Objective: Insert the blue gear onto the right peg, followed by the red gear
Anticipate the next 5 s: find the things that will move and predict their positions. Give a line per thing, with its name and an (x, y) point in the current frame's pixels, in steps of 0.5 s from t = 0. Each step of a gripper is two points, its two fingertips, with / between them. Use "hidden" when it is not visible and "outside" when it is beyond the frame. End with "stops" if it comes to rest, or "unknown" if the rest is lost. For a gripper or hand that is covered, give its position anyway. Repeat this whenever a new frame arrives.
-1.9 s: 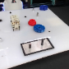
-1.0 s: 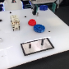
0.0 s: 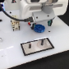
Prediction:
blue gear: (39, 28) (40, 28) (41, 28) (42, 27) (43, 27) (43, 27) (43, 29) (43, 35) (43, 38) (44, 37) (44, 37)
robot gripper: (34, 29)/(49, 26) (35, 29)/(49, 27) (36, 30)/(48, 27) (37, 30)/(48, 28) (37, 30)/(49, 28) (37, 30)/(50, 28) (37, 33)/(50, 30) (36, 39)/(50, 36) (37, 42)/(50, 39) (37, 41)/(51, 38) (37, 41)/(51, 38)

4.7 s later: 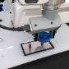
blue gear: (44, 37) (44, 38) (44, 39) (43, 41) (43, 43) (43, 44) stops
robot gripper: (37, 41)/(52, 38) (37, 41)/(51, 39) (37, 43)/(51, 40) (37, 45)/(51, 42) (37, 47)/(50, 44) (36, 46)/(52, 43) (36, 43)/(55, 39) (35, 35)/(53, 31) (34, 27)/(50, 24) (32, 23)/(47, 20) (29, 23)/(44, 21)

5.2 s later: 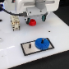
red gear: (32, 22) (32, 22) (33, 22) (35, 22) (37, 20) (39, 18) (42, 18) (46, 20) (48, 26) (49, 33) (46, 37)
robot gripper: (29, 24)/(43, 21) (27, 25)/(42, 22) (29, 25)/(40, 23) (31, 24)/(39, 22) (33, 22)/(41, 21) (35, 20)/(43, 19) (37, 20)/(47, 19) (41, 23)/(50, 21) (43, 29)/(53, 27) (43, 36)/(54, 34) (41, 40)/(52, 38)

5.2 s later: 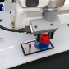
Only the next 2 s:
red gear: (45, 38) (45, 38) (45, 37) (44, 38) (43, 39)
robot gripper: (40, 41)/(50, 39) (40, 41)/(50, 39) (40, 40)/(50, 38) (39, 41)/(49, 39) (38, 43)/(49, 41)

